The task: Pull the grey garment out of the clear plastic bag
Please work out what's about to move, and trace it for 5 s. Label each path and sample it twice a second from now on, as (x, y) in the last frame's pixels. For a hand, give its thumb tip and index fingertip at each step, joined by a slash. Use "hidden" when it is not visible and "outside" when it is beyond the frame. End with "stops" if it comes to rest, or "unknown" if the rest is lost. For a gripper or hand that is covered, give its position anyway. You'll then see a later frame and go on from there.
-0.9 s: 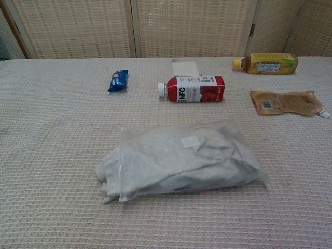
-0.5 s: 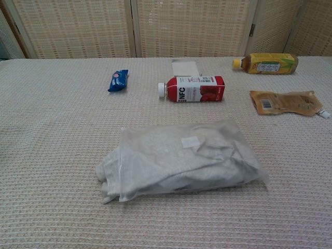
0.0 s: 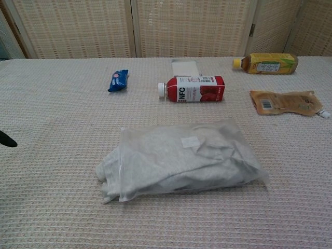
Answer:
left robot hand: (0, 182)/(17, 145) (41, 218)/(54, 183) (96, 226)/(105, 199) (110, 213)/(115, 190) (116, 200)/(118, 184) (113, 190)/(115, 181) (107, 184)/(109, 176) (104, 181)/(106, 172) (105, 181)/(107, 172) (105, 175)/(107, 167) (101, 169)/(103, 160)
right robot hand: outside outside outside outside outside outside outside outside (312, 186)/(310, 158) (271, 188)/(274, 161) (255, 183)/(259, 160)

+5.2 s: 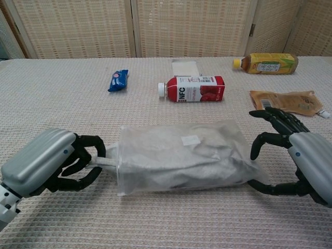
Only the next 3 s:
grey garment: (179, 158) (178, 158) (178, 156) (179, 156) (176, 156) (150, 154) (134, 154)
clear plastic bag: (187, 157) (186, 157) (186, 155) (190, 154) (224, 145) (271, 123) (292, 123)
left robot hand: (99, 167)/(102, 158) (99, 166)/(100, 157) (98, 166)/(100, 157) (89, 158)/(91, 150) (65, 145)/(66, 137) (31, 125)/(33, 118) (19, 128)/(18, 117)
right robot hand: (248, 181)/(253, 159) (249, 178)/(255, 164) (255, 170)/(259, 164) (262, 165)/(267, 161) (301, 140)/(308, 138) outside outside

